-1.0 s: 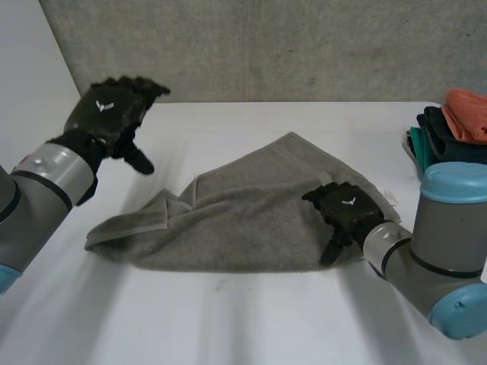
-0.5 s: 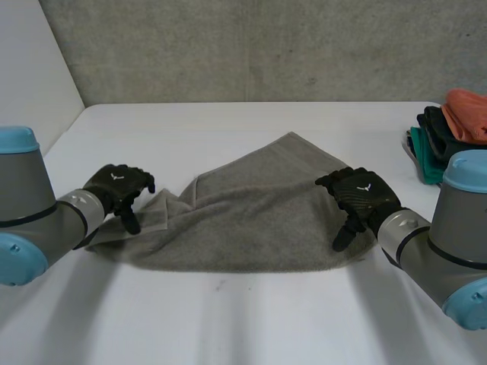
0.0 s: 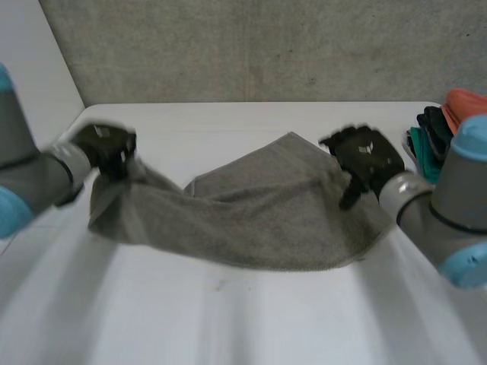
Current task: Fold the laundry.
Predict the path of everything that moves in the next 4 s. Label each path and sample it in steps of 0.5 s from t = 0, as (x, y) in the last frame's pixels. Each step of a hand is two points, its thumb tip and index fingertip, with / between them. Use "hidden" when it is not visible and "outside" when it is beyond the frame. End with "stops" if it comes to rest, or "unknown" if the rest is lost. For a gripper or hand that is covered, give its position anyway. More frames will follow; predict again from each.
gray towel: (251, 209) (213, 179) (212, 168) (244, 164) (253, 183) (257, 191) (259, 190) (270, 165) (257, 145)
left robot hand: (121, 174)/(132, 153) (125, 84)/(137, 32) (102, 90)/(108, 46) (123, 169)/(133, 148) (119, 211)/(136, 170) (110, 233)/(126, 195) (113, 224)/(129, 192) (69, 154)/(78, 136) (69, 93)/(80, 70)
right robot hand: (344, 206)/(320, 142) (267, 185)/(228, 136) (302, 139)/(285, 107) (337, 212)/(318, 184) (367, 221)/(347, 182) (374, 202)/(351, 159) (378, 182)/(359, 160) (446, 150)/(428, 132) (442, 115)/(427, 94)

